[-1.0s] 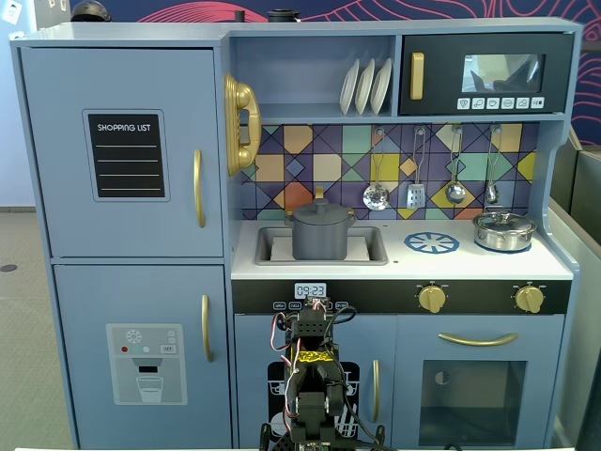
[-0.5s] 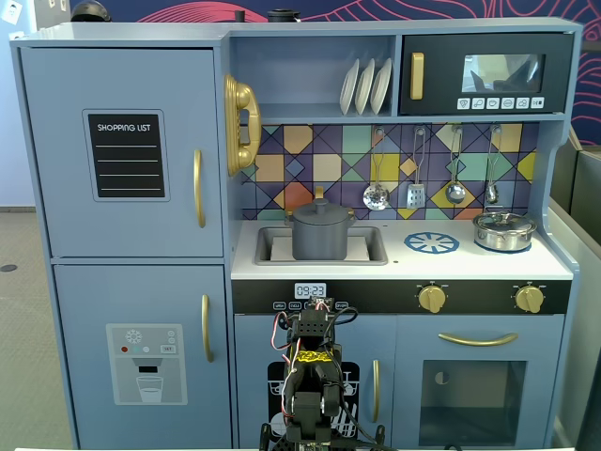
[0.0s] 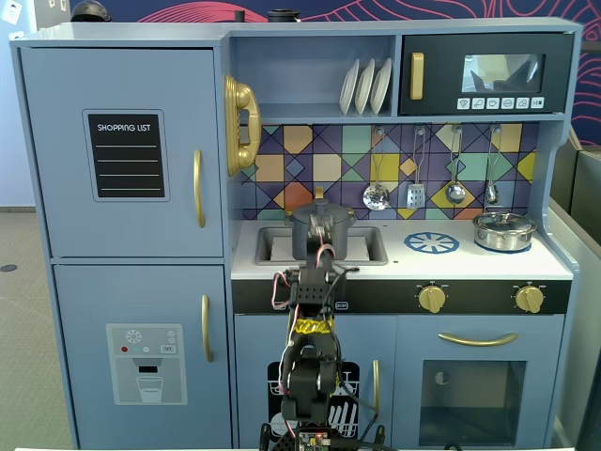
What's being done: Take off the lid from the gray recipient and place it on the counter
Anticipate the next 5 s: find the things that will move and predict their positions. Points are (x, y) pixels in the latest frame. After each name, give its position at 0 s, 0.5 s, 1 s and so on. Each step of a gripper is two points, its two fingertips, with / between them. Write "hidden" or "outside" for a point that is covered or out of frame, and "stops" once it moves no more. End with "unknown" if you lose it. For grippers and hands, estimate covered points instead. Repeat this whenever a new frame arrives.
gray pot lid: (320, 212) (320, 212) (320, 212) (320, 212) (320, 210) (318, 197) (388, 195) (421, 231) (421, 249) (419, 255) (414, 254)
black robot gripper: (317, 250)/(326, 250) (312, 210)/(331, 210) (316, 203)/(338, 203) (316, 204)/(336, 204) (313, 202)/(326, 202) (312, 189)/(325, 189) (380, 187)/(393, 190) (412, 222)/(424, 225) (414, 237)/(426, 240) (411, 243)/(424, 246) (406, 242)/(424, 246)

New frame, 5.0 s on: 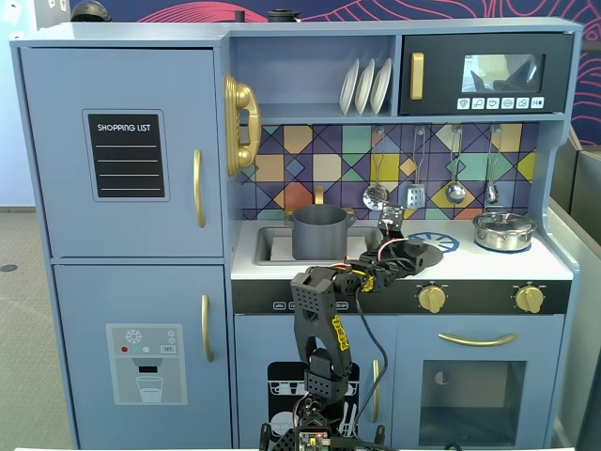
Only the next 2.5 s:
black robot gripper: (406, 242)/(424, 246) (406, 243)/(429, 249) (392, 229)/(415, 235) (336, 275)/(347, 276) (315, 318)/(322, 319) (313, 325)/(319, 325)

